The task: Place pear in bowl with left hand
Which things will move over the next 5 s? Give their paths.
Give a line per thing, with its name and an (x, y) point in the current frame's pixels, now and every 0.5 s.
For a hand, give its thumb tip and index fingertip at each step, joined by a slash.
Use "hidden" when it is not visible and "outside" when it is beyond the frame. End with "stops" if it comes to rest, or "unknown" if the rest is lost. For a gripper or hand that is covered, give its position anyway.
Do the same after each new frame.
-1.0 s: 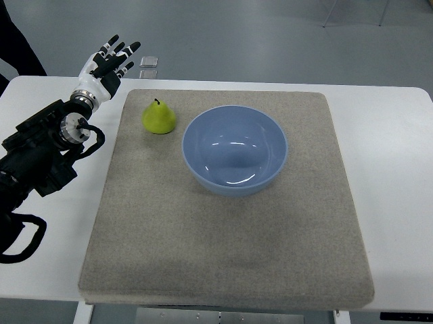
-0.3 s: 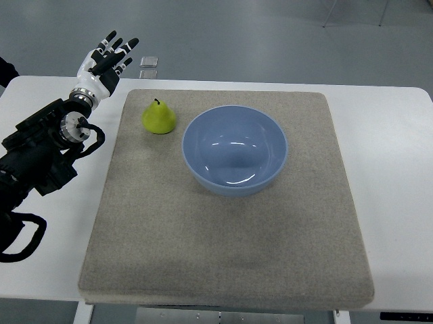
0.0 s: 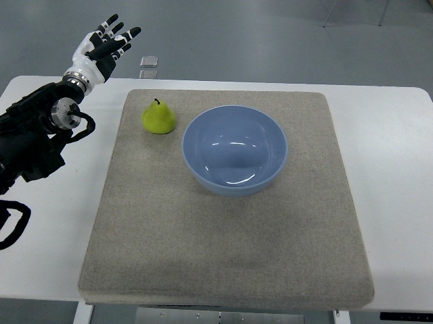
black and white robot hand: (139, 29)/(117, 16) (168, 57)/(158, 19) (148, 81)/(160, 36) (141, 109)/(172, 69) (143, 118)/(178, 82) (143, 125)/(179, 91) (143, 132)/(180, 101) (144, 136)/(180, 106) (145, 138)/(180, 109) (147, 137)/(178, 110) (152, 131)/(175, 110)

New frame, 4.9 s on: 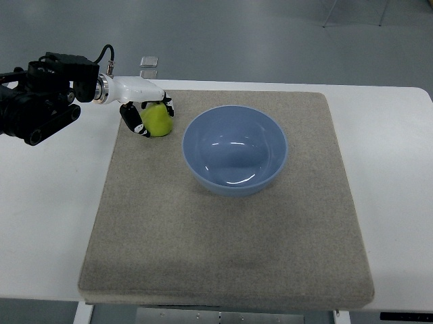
green pear: (156, 120) (171, 92) (205, 85) (225, 102) (226, 124) (227, 138) (226, 142) (224, 159) stops
black and white robot hand: (149, 136)/(173, 115) (165, 110)/(187, 86) (198, 105)/(224, 78) (215, 122)/(245, 97) (215, 143)/(247, 121) (214, 157)/(248, 137) (214, 159)/(248, 138) (210, 159)/(260, 124) (191, 108)/(233, 64) (171, 88)/(192, 36) (160, 75)/(164, 25)

